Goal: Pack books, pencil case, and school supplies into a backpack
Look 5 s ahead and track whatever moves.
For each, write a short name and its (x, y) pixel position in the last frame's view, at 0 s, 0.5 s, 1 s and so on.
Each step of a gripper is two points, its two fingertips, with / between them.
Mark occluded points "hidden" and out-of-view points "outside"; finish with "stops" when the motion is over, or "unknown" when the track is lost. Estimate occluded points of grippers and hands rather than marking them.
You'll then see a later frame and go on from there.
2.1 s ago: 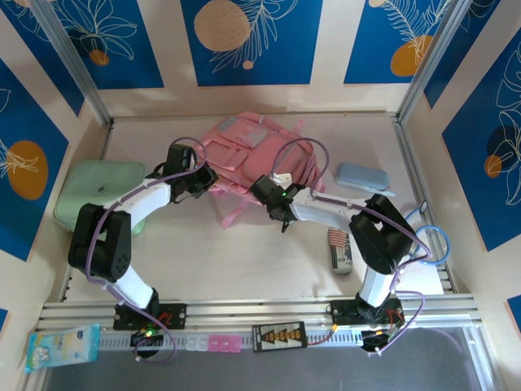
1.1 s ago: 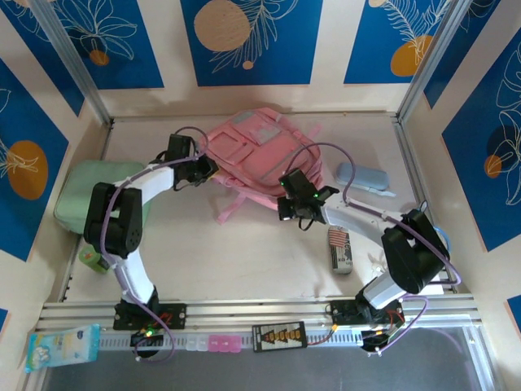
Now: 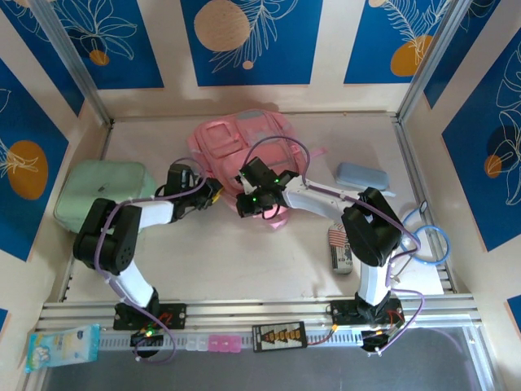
robot's left gripper: (220, 191)/(222, 186) (224, 188)/(224, 188) (225, 188)/(225, 188) (206, 190)/(217, 180) (192, 197)/(205, 186) (203, 201)/(209, 196) (206, 198)/(206, 198) (206, 198)/(208, 196) (211, 178)/(226, 180) (235, 194)/(244, 203) (241, 201)/(244, 206)
robot's right gripper: (244, 204)/(244, 204) (266, 201)/(267, 201) (280, 199)/(281, 199) (276, 199)/(276, 199) (230, 203)/(231, 203) (227, 208)/(227, 208) (246, 209)/(246, 209) (270, 201)/(270, 201) (268, 202)/(268, 202) (263, 202)/(263, 202) (261, 202)/(262, 202)

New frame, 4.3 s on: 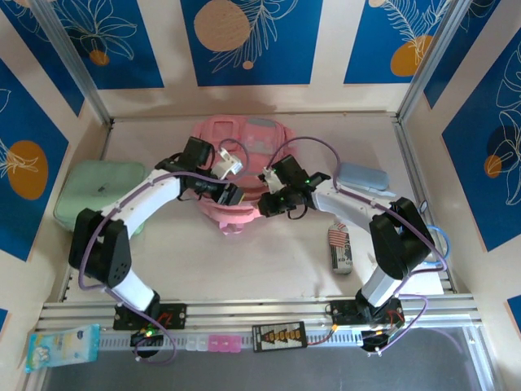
pink backpack: (240, 168) (240, 168) (240, 168) (240, 169) (241, 168) (241, 168) (242, 172) (242, 172) (241, 178) (241, 184) (240, 188)
robot's left gripper: (232, 188)/(242, 196) (240, 197)/(246, 206) (242, 203)/(242, 204) (238, 202)/(239, 203) (236, 199)/(237, 199) (236, 199)/(236, 200) (228, 183)/(237, 200) (238, 178)/(246, 195) (243, 182)/(246, 194) (246, 181)/(246, 181) (242, 194)/(242, 194)
robot's right gripper: (264, 204)/(264, 204) (260, 203)/(260, 203) (270, 200)/(271, 199) (285, 189)/(286, 189) (296, 172)/(297, 172) (299, 169)/(302, 169) (304, 164)/(322, 170) (310, 173)/(332, 181) (311, 174)/(331, 182) (310, 172)/(329, 181) (288, 154)/(304, 163)

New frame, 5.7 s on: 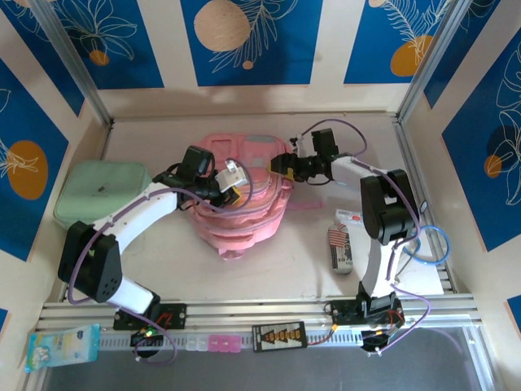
robot's left gripper: (239, 193)/(239, 193) (238, 193)/(238, 193) (235, 193)/(235, 193) (232, 190)/(232, 190) (225, 185)/(225, 185) (225, 184)/(225, 184) (224, 183)/(224, 183) (225, 186)/(225, 186) (225, 186)/(225, 186) (228, 181)/(228, 181) (230, 182)/(230, 182)
robot's right gripper: (270, 165)/(283, 170) (276, 172)/(286, 174) (288, 165)/(296, 166) (282, 170)/(287, 168) (280, 170)/(285, 169) (278, 171)/(281, 170) (276, 173)/(279, 173) (285, 166)/(287, 165) (286, 173)/(286, 173) (272, 189)/(272, 189) (268, 193)/(272, 192)

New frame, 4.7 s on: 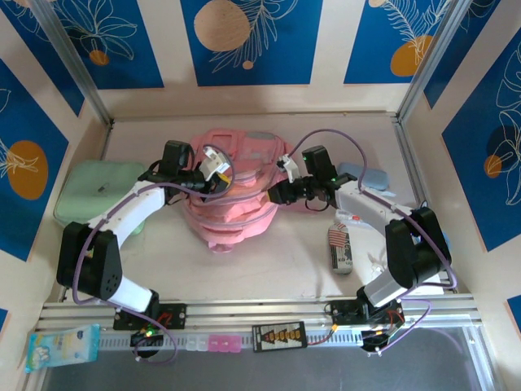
pink backpack: (234, 184) (234, 184) (239, 179) (244, 177) (247, 172) stops
robot's left gripper: (229, 182)/(229, 182) (230, 182)/(230, 182) (239, 180)/(239, 180) (244, 179)/(244, 179) (249, 174)/(249, 174) (250, 171)/(250, 171) (248, 173)/(248, 173) (249, 175)/(249, 175) (249, 177)/(249, 177) (233, 166)/(245, 173) (249, 199)/(263, 201)
robot's right gripper: (269, 190)/(275, 187) (269, 192)/(270, 192) (264, 196)/(265, 195) (269, 196)/(270, 195) (265, 193)/(265, 193) (274, 190)/(286, 193) (286, 162)/(295, 176) (278, 158)/(285, 174) (275, 157)/(282, 172) (267, 168)/(269, 173) (266, 169)/(268, 173)

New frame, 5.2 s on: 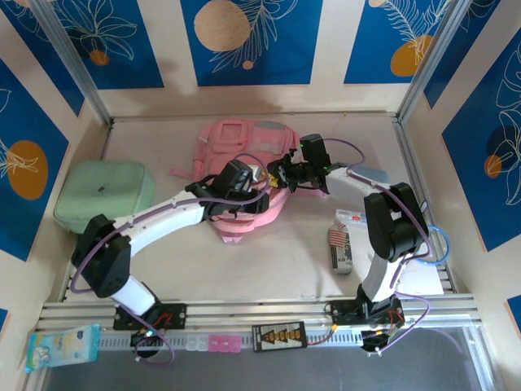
robot's left gripper: (254, 200)/(266, 201) (255, 195)/(264, 195) (252, 194)/(257, 194) (252, 195)/(259, 196) (239, 199)/(241, 199) (232, 200)/(241, 200) (232, 200)/(246, 200) (233, 201)/(243, 200) (232, 199)/(240, 198) (233, 201)/(241, 200) (234, 198)/(237, 198)

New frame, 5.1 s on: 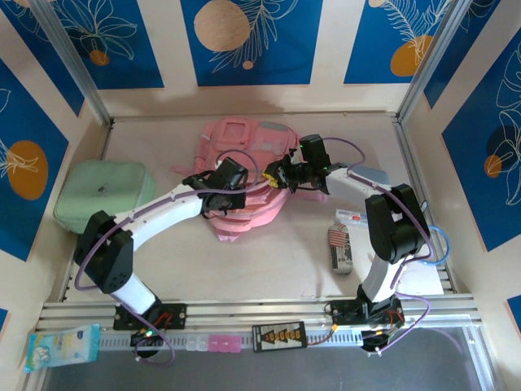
pink backpack: (245, 172) (253, 174) (263, 176) (271, 177) (273, 176) (274, 176) (264, 173) (253, 169) (252, 168) stops
robot's left gripper: (235, 198)/(235, 197) (231, 200)/(231, 200) (234, 196)/(234, 196) (261, 201)/(261, 201) (261, 203)/(261, 203) (240, 190)/(240, 190) (230, 178)/(230, 178) (197, 179)/(215, 180) (173, 165)/(203, 164) (189, 163)/(216, 164) (200, 167)/(225, 169)
robot's right gripper: (267, 169)/(269, 173) (273, 171)/(274, 174) (292, 167)/(295, 175) (287, 168)/(292, 183) (284, 178)/(286, 182) (290, 164)/(291, 166) (287, 157)/(288, 159) (266, 154)/(269, 157) (299, 175)/(320, 188) (338, 229)/(365, 243) (332, 239)/(358, 248)

